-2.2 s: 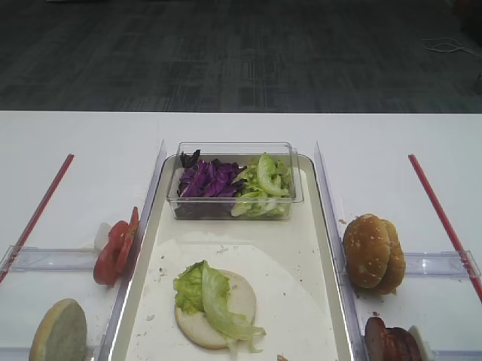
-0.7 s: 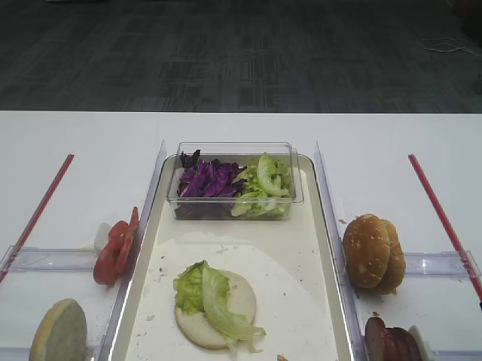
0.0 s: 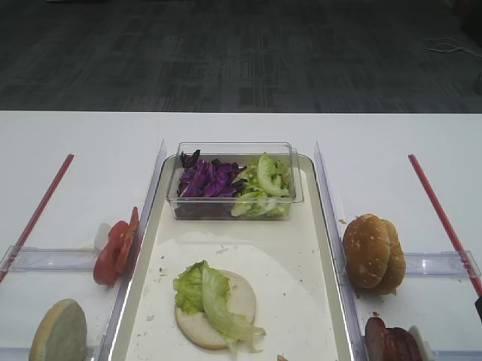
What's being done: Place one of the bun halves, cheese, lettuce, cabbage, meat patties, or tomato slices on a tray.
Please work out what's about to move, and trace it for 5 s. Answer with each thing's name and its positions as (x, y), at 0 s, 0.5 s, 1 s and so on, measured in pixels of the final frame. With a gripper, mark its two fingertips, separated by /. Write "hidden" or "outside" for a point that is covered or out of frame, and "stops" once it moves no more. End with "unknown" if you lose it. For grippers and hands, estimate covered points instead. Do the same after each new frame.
round meat slice: (376, 341) (376, 341) (376, 341) (376, 341) (376, 341) (376, 341) (377, 343) (378, 344) (379, 341) (363, 316) (339, 282)
robot's right gripper: outside (467, 315)/outside (433, 342)/(470, 343) (378, 354)/(415, 350) (367, 336)/(404, 330) (367, 344)/(394, 340) (380, 347)/(386, 346) (380, 344)/(386, 343) (385, 347)/(391, 346) (386, 333)/(392, 331) (342, 276)/(348, 274)

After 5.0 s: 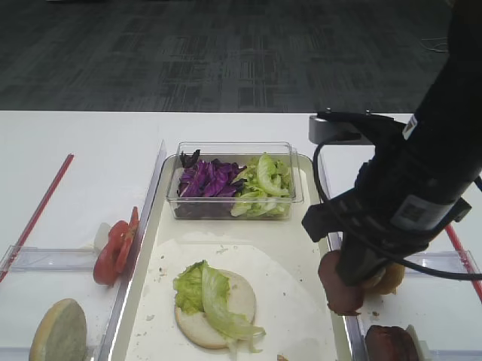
round meat slice: (340, 283) (323, 280) (279, 280) (242, 285) (218, 291) (205, 294) (207, 297) (209, 294) stops
robot's right gripper: (346, 278)/(351, 277) (327, 273)/(332, 272) (284, 269)/(289, 268) (246, 276)/(251, 276) (218, 284)/(222, 284) (211, 287)/(215, 287) (214, 288)/(218, 288) (216, 286)/(220, 286) (215, 286)/(220, 286) (205, 286)/(229, 287) (200, 283)/(232, 286)

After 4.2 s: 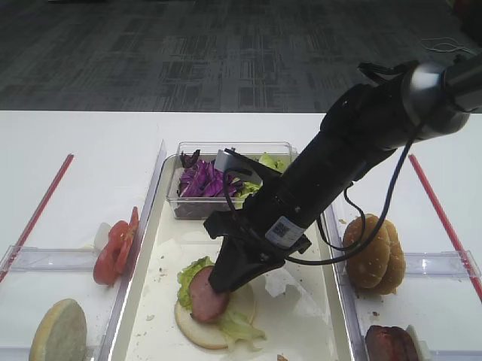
round meat slice: (209, 294) (211, 294) (213, 295) (214, 295) (216, 294) stops
robot's right gripper: (213, 286)/(222, 286) (202, 286)/(232, 288) (203, 276)/(236, 278) (214, 258)/(248, 258) (231, 240)/(265, 237) (258, 240)/(291, 234) (293, 196)/(326, 195) (357, 180)/(391, 179) (414, 171)/(450, 173) (429, 169)/(466, 172) (438, 172)/(477, 175)

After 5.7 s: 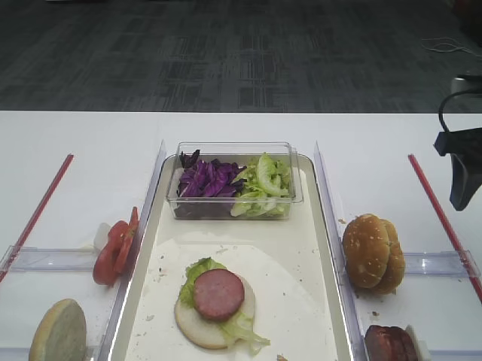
robot's right gripper: (463, 204)/outside outside outside outside outside outside outside outside outside outside outside

